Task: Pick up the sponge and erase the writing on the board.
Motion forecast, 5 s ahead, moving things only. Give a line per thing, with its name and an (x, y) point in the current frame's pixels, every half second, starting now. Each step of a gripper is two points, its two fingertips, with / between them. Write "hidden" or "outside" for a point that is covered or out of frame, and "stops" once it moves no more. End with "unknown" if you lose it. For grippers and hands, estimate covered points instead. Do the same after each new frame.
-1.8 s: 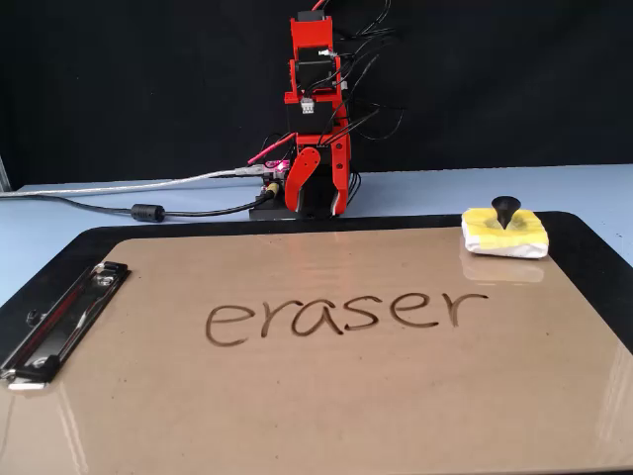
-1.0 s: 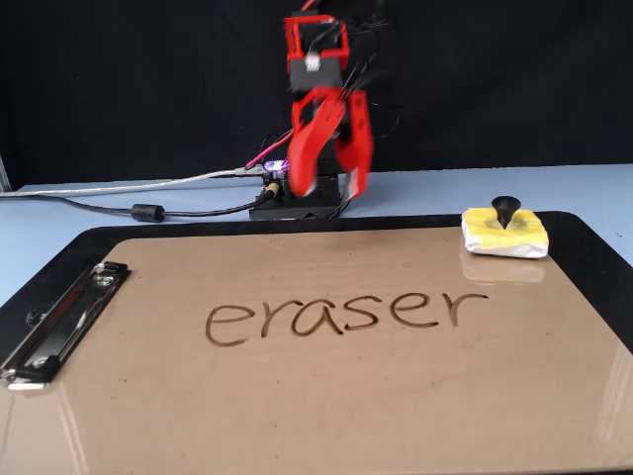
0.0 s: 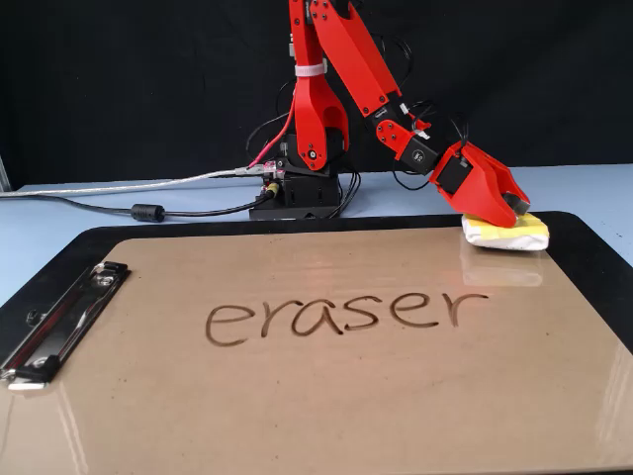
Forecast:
yellow and white sponge with black knob: (505, 228) (498, 232) (379, 247) (259, 262) (237, 281) (241, 297) (249, 304) (262, 298) (283, 272) (298, 272) (313, 272)
red robot gripper: (513, 222)/(527, 207) (514, 232)/(525, 219) (375, 246)/(387, 240) (235, 259)/(248, 261) (207, 276)/(221, 279) (211, 292)/(226, 295) (223, 303)/(240, 305) (237, 298)/(253, 300) (262, 275)/(278, 277) (280, 276)/(296, 278) (297, 278)/(315, 278)

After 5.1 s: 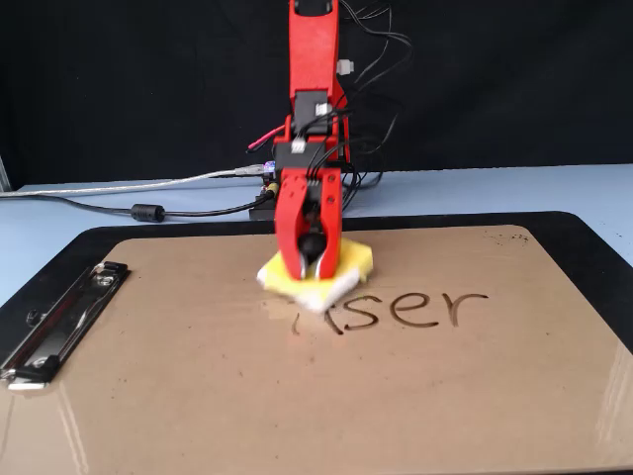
yellow and white sponge with black knob: (315, 272) (321, 267) (326, 279) (331, 295) (371, 307) (366, 277) (394, 261) (401, 256) (387, 288) (464, 304) (509, 275)
red robot gripper: (301, 278)/(318, 278) (309, 273)/(326, 273) (315, 283)/(333, 283) (320, 296)/(340, 296) (368, 311)/(389, 308) (363, 284)/(383, 280) (399, 268)/(414, 264) (408, 263)/(423, 257) (387, 293)/(407, 287) (476, 306)/(492, 300) (529, 277)/(543, 267)

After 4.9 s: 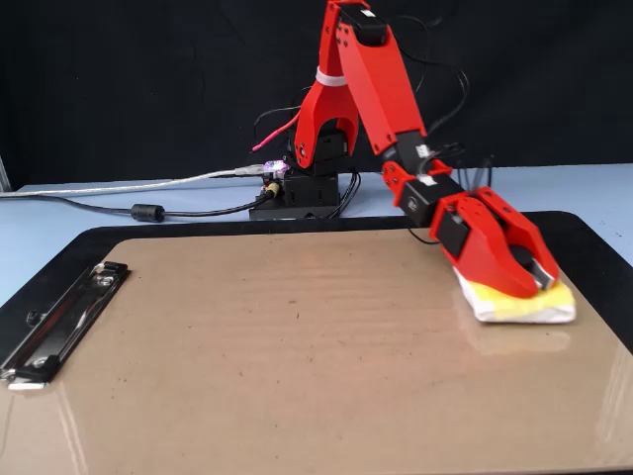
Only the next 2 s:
yellow and white sponge with black knob: (515, 291) (483, 210) (500, 226) stops
red robot gripper: (535, 294)/(550, 284) (502, 209)/(513, 199) (525, 182)/(543, 162) (397, 197)/(428, 191) (295, 209)/(336, 215)

